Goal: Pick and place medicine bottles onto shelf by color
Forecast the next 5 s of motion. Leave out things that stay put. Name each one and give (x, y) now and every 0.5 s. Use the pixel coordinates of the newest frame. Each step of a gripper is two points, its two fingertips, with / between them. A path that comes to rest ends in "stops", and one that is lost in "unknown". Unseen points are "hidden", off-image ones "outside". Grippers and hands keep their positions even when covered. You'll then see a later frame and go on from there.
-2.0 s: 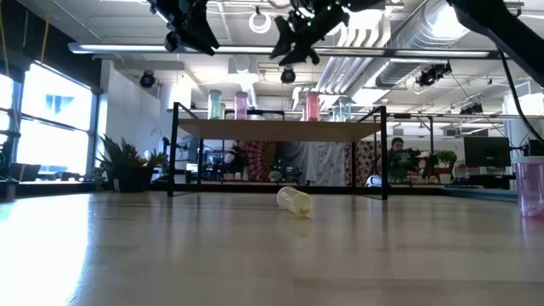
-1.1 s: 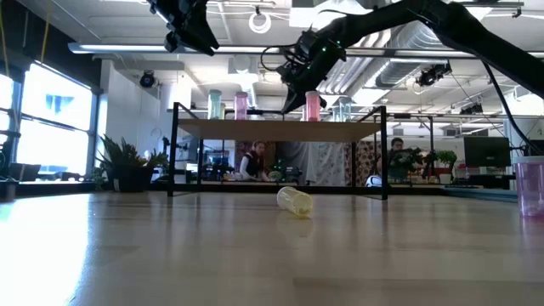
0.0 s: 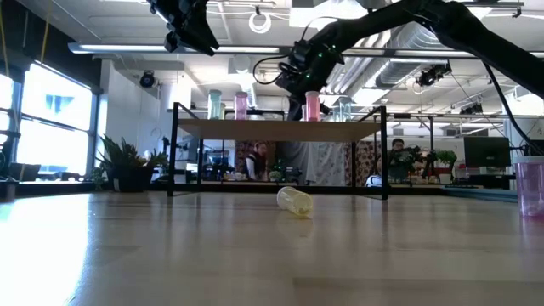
robot's right gripper: (286, 125)/(286, 125) (284, 132)/(284, 132) (280, 132)/(280, 132) (272, 129)/(272, 129) (276, 115)/(276, 115) (267, 93)/(267, 93) (252, 83)/(251, 85) (258, 107)/(257, 107) (256, 118)/(255, 118) (264, 126)/(262, 126) (266, 127)/(264, 127)

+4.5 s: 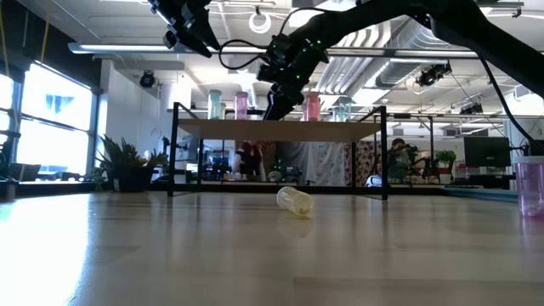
small purple medicine bottle: hidden hidden hidden (260, 99) (248, 67) (235, 35) (227, 14) (225, 8) (224, 3) (227, 16) (237, 16)
robot's left gripper: (210, 55)/(218, 49) (210, 55)/(218, 49) (210, 55)/(218, 49) (212, 54)/(220, 46) (209, 56)/(216, 44) (215, 42)/(220, 22) (217, 15)/outside (216, 8)/outside (217, 5)/outside (222, 26)/(225, 15) (235, 28)/(238, 22)
robot's right gripper: (264, 126)/(262, 126) (266, 127)/(264, 127) (264, 117)/(264, 117) (268, 101)/(267, 101) (266, 77)/(265, 76) (254, 42)/(250, 38) (238, 19)/(233, 13) (233, 12)/(228, 6) (233, 12)/(228, 5) (247, 9)/outside outside

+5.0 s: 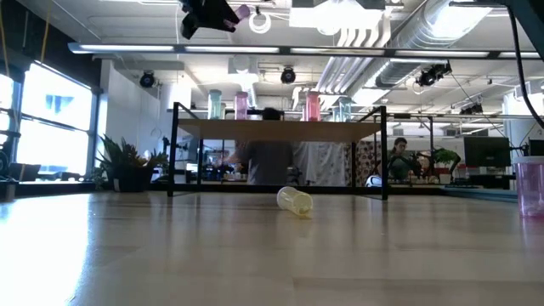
small purple medicine bottle: (237, 16) (247, 17) (256, 18) (262, 19) (263, 21) (264, 38) (264, 72) (252, 99) (248, 110) stops
robot's left gripper: (235, 28)/(238, 22) (244, 28)/(248, 24) (258, 36)/(262, 33) (260, 31)/(264, 28) (258, 33)/(263, 31) (244, 45)/(254, 41) (241, 42)/(251, 39) (227, 16)/(237, 11) outside stops
robot's right gripper: outside outside (258, 8)/(265, 22) (259, 11)/(264, 20) (260, 12)/(264, 19) (270, 30)/(275, 34) (260, 64)/(265, 68) (247, 91)/(252, 94) (242, 100)/(246, 101) (240, 109)/(244, 110) (240, 108)/(247, 109)

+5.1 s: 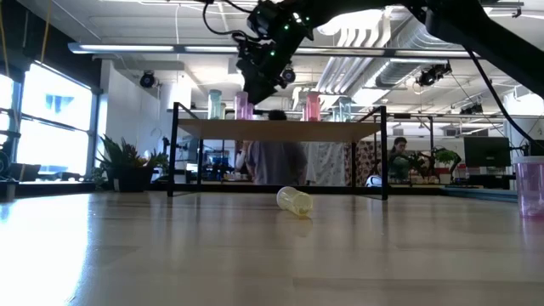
purple medicine bottle: (532, 186) (532, 186) (532, 186) (532, 186) (532, 186) (532, 186) (532, 186) (532, 186) (532, 186) (516, 173) (475, 140)
robot's left gripper: outside (215, 8)/outside (221, 3)/outside (215, 13)/(220, 3) (214, 19)/(220, 10) (214, 19)/(220, 9) (213, 23)/(220, 8) (218, 9)/outside stops
robot's right gripper: (241, 106)/(248, 107) (242, 97)/(250, 99) (257, 75)/(265, 79) (290, 61)/(297, 66) (319, 63)/(325, 69) (381, 54)/(387, 65) (451, 74)/(456, 86) (512, 119)/(518, 136) (523, 149)/(530, 166) (525, 170)/(530, 177) (487, 133)/(490, 142)

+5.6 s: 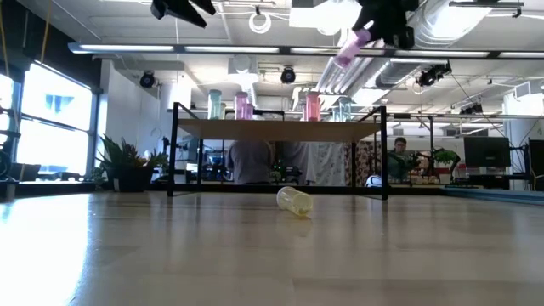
purple medicine bottle: (352, 48) (326, 57) (302, 69) (291, 87) (293, 102) (294, 105) (295, 108) stops
robot's left gripper: (206, 25)/(215, 14) (202, 38)/(210, 30) (208, 51)/(215, 44) (212, 61)/(220, 54) (212, 61)/(220, 54) (212, 61)/(220, 54) (212, 61)/(220, 54) stops
robot's right gripper: (355, 36)/(359, 46) (322, 27)/(326, 33) (302, 60)/(306, 64) (286, 78)/(290, 82) (292, 93)/(295, 96) (294, 98)/(296, 101) (293, 98)/(296, 102) (290, 97)/(294, 102) (287, 94)/(291, 99) (290, 71)/(295, 79) (303, 57)/(305, 67)

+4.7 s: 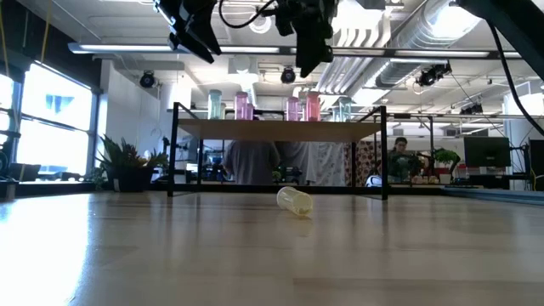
yellow medicine bottle: (295, 201) (295, 201) (295, 201) (295, 201) (295, 201) (295, 201) (297, 201) (300, 193) (296, 144) (296, 61) (324, 55)
robot's left gripper: (212, 61)/(219, 54) (203, 65)/(209, 58) (192, 69)/(197, 59) (180, 66)/(184, 51) (164, 55)/(164, 36) (163, 52)/(165, 33) (164, 53)/(165, 33) (164, 53)/(165, 34) (166, 55)/(169, 37) (188, 41)/(192, 28) (211, 13)/(217, 7)
robot's right gripper: (297, 67)/(301, 76) (313, 64)/(315, 73) (340, 69)/(344, 81) (314, 88)/(325, 103) (280, 123)/(304, 143) (274, 168)/(301, 185) (278, 197)/(304, 209) (284, 201)/(297, 207) (275, 144)/(285, 152) (285, 44)/(293, 53) (325, 12)/(332, 17)

